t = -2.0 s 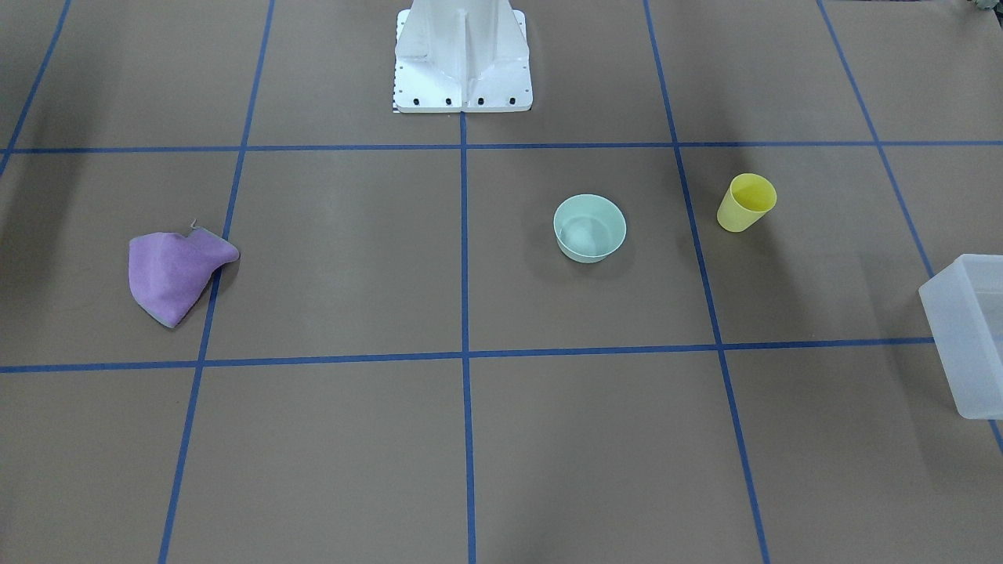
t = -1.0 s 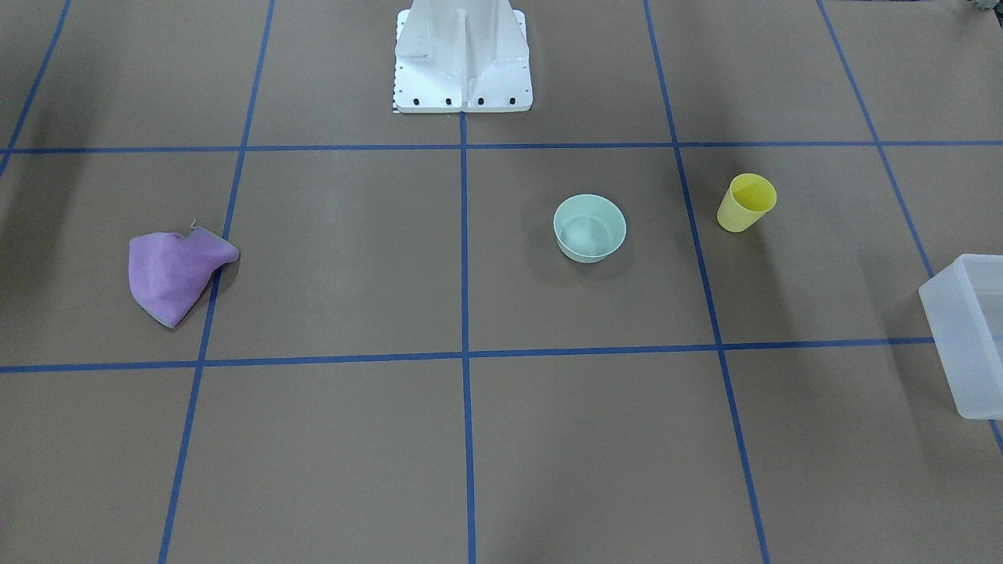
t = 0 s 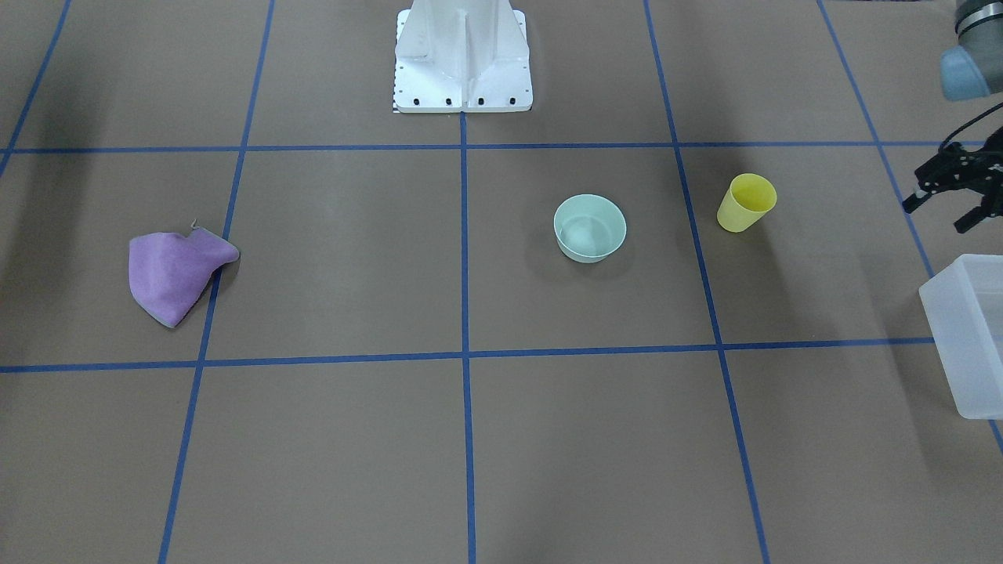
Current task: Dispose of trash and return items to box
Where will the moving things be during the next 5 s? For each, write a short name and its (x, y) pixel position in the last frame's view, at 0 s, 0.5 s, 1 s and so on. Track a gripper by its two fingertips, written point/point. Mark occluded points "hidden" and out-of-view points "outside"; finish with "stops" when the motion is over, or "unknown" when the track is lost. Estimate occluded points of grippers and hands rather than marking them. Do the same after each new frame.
yellow cup: (746, 202) (746, 202) (746, 202) (757, 203) (796, 206) (821, 208) hidden hidden hidden (1000, 329) (1000, 335)
robot's left gripper: (957, 230)/(907, 211) (842, 219)/(797, 204) (800, 215)/(758, 200) (767, 212)/(749, 204) (777, 209)/(776, 208) (911, 225)/(909, 224) outside outside outside outside outside

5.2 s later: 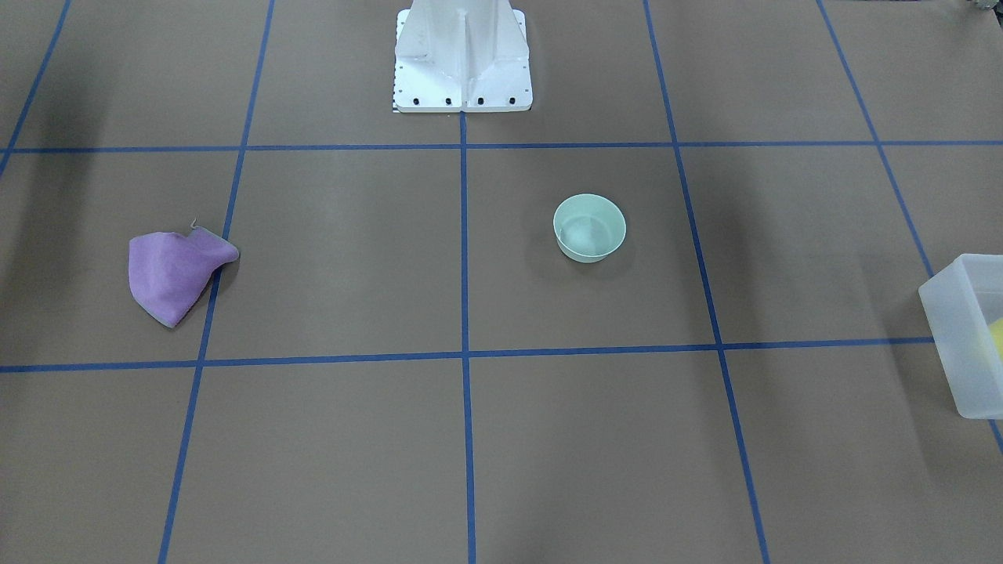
pale green bowl: (589, 227) (589, 227) (589, 227) (589, 227) (595, 227) (601, 227) (655, 235) (846, 265) hidden hidden hidden
robot's left gripper: outside (962, 239)/(901, 228) (729, 222)/(674, 214) (650, 233)/(601, 228) (622, 233)/(592, 228) (601, 226)/(600, 226) (687, 239)/(686, 239) (926, 274)/(925, 274) outside outside outside

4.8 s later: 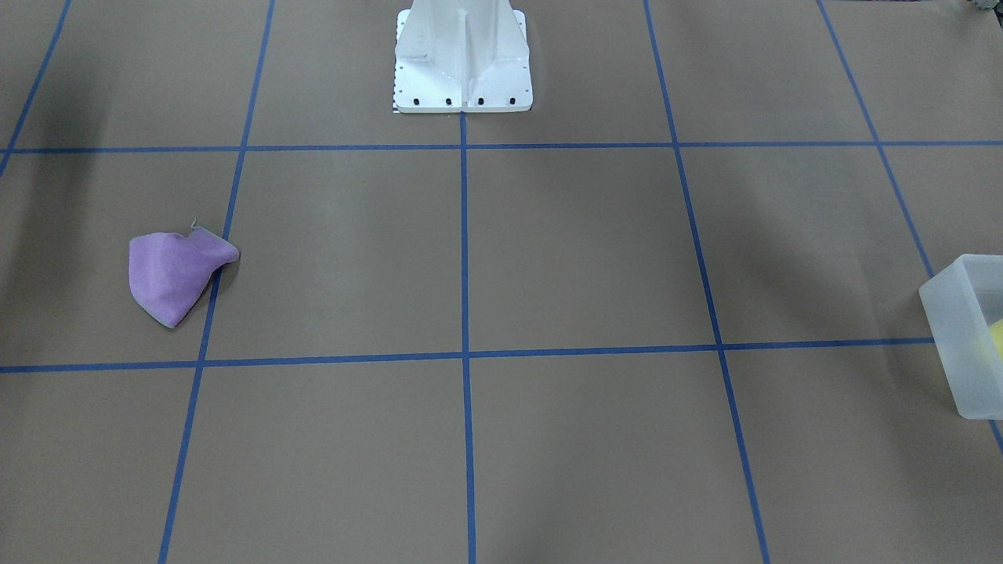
robot's right gripper: outside outside outside outside outside (97, 252)/(30, 251) (189, 254)/(134, 249) (189, 246)/(165, 244) (176, 240)/(173, 239) (89, 222)/(86, 222) outside

